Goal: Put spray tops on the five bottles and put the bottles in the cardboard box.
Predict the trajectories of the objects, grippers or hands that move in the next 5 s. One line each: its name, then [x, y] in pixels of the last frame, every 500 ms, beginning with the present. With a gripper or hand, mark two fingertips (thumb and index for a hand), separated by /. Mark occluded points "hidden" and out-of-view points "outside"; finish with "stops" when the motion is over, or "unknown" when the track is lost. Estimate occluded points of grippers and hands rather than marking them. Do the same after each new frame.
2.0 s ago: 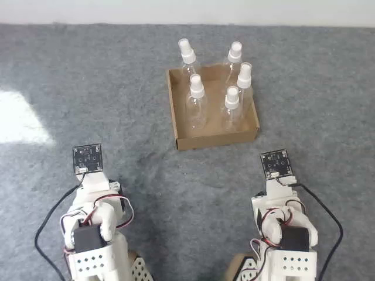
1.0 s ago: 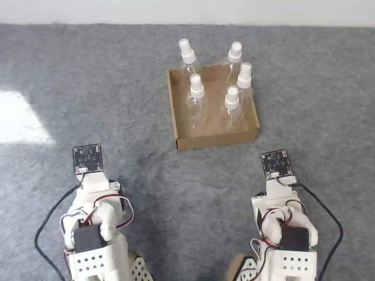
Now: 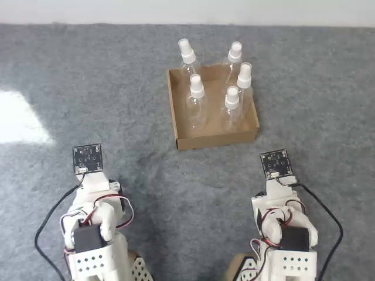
clear plastic bottle: [197, 111] hidden hidden hidden hidden hidden hidden [273, 117] [308, 137] [315, 140] [319, 143]
white spray top: [197, 94] hidden hidden hidden [177, 37] hidden [248, 119] [254, 87] hidden hidden hidden
white spray top: [231, 105] hidden hidden hidden [211, 36] hidden hidden hidden hidden hidden hidden
white spray top: [233, 60] [235, 60] [236, 59] [240, 54] hidden [278, 149] [260, 158] stops
white spray top: [243, 84] [243, 83] [242, 83] [244, 67] hidden [288, 153] [279, 155] [279, 156] [279, 156] [279, 156] hidden
hand on the left: outside outside [231, 98]/[210, 83] [228, 70]/[202, 56] [230, 69]/[203, 58] [242, 138]/[219, 124] [257, 125]/[235, 109] [257, 88]/[236, 88] [218, 101]/[198, 94] [246, 125]/[231, 110] [300, 128]/[285, 114]
hand on the right: outside outside [248, 80]/[236, 70] [253, 64]/[240, 54] outside [292, 133]/[289, 124] [278, 142]/[278, 118] [269, 137]/[272, 101] [302, 147]/[306, 122] [306, 146]/[319, 127] [317, 149]/[327, 133]

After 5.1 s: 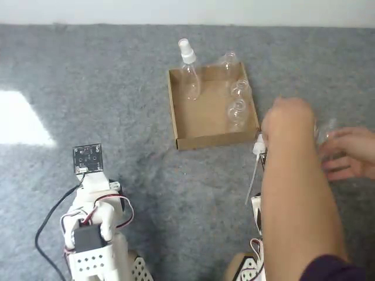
clear plastic bottle: [191, 80] [191, 80] [191, 80] [191, 80] [191, 79] [190, 78] hidden hidden [309, 116] [244, 108] [152, 159]
clear plastic bottle: [319, 143] [271, 157] [222, 170] [173, 183] stops
clear plastic bottle: [237, 117] hidden hidden hidden [185, 133] hidden [196, 176] stops
clear plastic bottle: [227, 75] [231, 77] [235, 79] [239, 81] [239, 128] [227, 165] hidden hidden [220, 172] stops
clear plastic bottle: [239, 100] [241, 96] [243, 92] [246, 88] [254, 131] [247, 162] [244, 159] hidden hidden hidden [244, 165]
white spray top: [189, 60] [189, 60] [189, 60] [189, 60] [188, 59] [188, 59] [204, 70] [241, 95] [279, 121] [294, 131] [294, 131]
hand on the left: [311, 128]/[296, 114] [291, 121]/[274, 109] [271, 114]/[252, 104] [251, 107]/[230, 100] [198, 125]/[171, 121] [201, 114]/[178, 96] [211, 71]/[191, 53] [244, 83]/[222, 72] [276, 96]/[254, 91] [255, 120]/[230, 108] [171, 155]/[138, 151]
hand on the right: [320, 150]/[328, 135] [297, 131]/[295, 115] [273, 113]/[262, 95] [250, 94]/[229, 75] [258, 109]/[240, 100] [256, 151]/[241, 136] [278, 140]/[260, 132] [290, 125]/[279, 123] [302, 109]/[298, 113] [266, 102]/[270, 98] [248, 155]/[259, 141]

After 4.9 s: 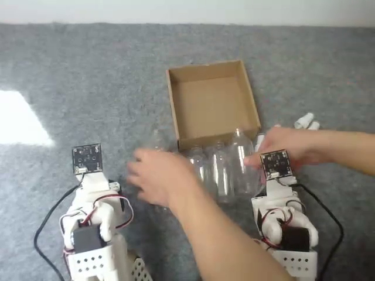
clear plastic bottle: [154, 159] [145, 160] stops
clear plastic bottle: [244, 163] [247, 173] [246, 176] stops
hand on the left: [171, 157]/[136, 152] [173, 150]/[146, 145] outside outside outside outside outside outside outside outside outside
hand on the right: [246, 161]/[259, 148] [254, 133]/[257, 117] [281, 118]/[280, 103] [304, 107]/[298, 91] outside outside outside outside outside outside outside

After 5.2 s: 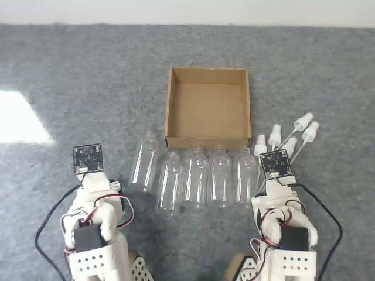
right gripper: [267, 193]/[272, 192] [267, 193]/[272, 192] [267, 193]/[272, 192] [267, 193]/[272, 192] [267, 193]/[272, 192] [267, 190]/[273, 189] [268, 173]/[274, 172] [258, 167]/[268, 165] [244, 164]/[258, 160] [236, 170]/[259, 166] [237, 173]/[259, 169]

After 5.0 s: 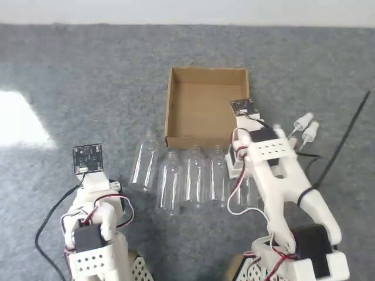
clear plastic bottle: [248, 177] hidden hidden hidden hidden hidden hidden [360, 188] stops
white spray top: [294, 131] [294, 131] [294, 131] [294, 131] [294, 131] [290, 130] [287, 128] [283, 126] [283, 126] [283, 126] hidden
left gripper: [101, 186]/[107, 186] [101, 186]/[107, 186] [101, 186]/[107, 186] [101, 186]/[107, 186] [101, 186]/[107, 186] [101, 186]/[107, 186] [101, 186]/[107, 186] [101, 186]/[107, 186] [86, 183]/[92, 182] [71, 179]/[78, 179] [90, 164]/[96, 165]
right gripper: [237, 173]/[259, 169] [297, 173]/[318, 171] [341, 169]/[361, 168] [326, 146]/[343, 148] [311, 124]/[324, 128] [311, 125]/[322, 128] [311, 125]/[320, 128] [311, 125]/[318, 128] [259, 123]/[266, 123] [207, 120]/[215, 118] [221, 132]/[228, 130]

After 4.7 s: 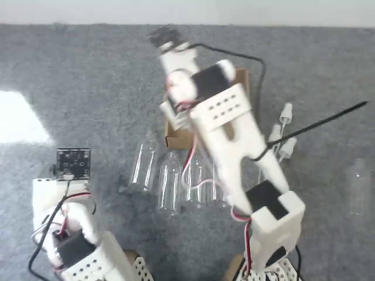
cardboard box: [208, 108] [208, 108] [208, 108] [208, 108] [208, 108] [215, 108] stops
clear plastic bottle: [145, 162] [145, 162] [145, 162] [145, 162] [145, 162] [159, 169] [165, 174] stops
clear plastic bottle: [171, 184] [171, 184] [171, 184] [171, 184] [171, 184] [178, 191] [185, 193] stops
clear plastic bottle: [196, 177] [196, 177] [196, 177] [196, 177] [196, 177] [208, 179] [214, 180] stops
clear plastic bottle: [220, 176] [220, 176] [220, 176] [220, 176] [220, 176] [234, 176] [238, 177] stops
white spray top: hidden [267, 167] [263, 177] hidden hidden [150, 151] [148, 150] [146, 151] stops
left gripper: [66, 178]/[72, 178] [106, 155]/[112, 157] [127, 144]/[133, 146] [75, 148]/[81, 148] [12, 149]/[18, 149] [11, 149]/[17, 148] [36, 145]/[43, 146] [59, 135]/[66, 136] [82, 125]/[88, 126] [120, 123]/[126, 125] [140, 132]/[151, 136]
right gripper: [186, 119]/[194, 116] [244, 141]/[251, 139] [259, 156]/[267, 155] [206, 153]/[214, 150] [142, 138]/[150, 135] [146, 139]/[154, 138] [145, 136]/[155, 135] [148, 125]/[160, 123] [160, 119]/[173, 114] [260, 137]/[273, 133] [335, 166]/[351, 162]

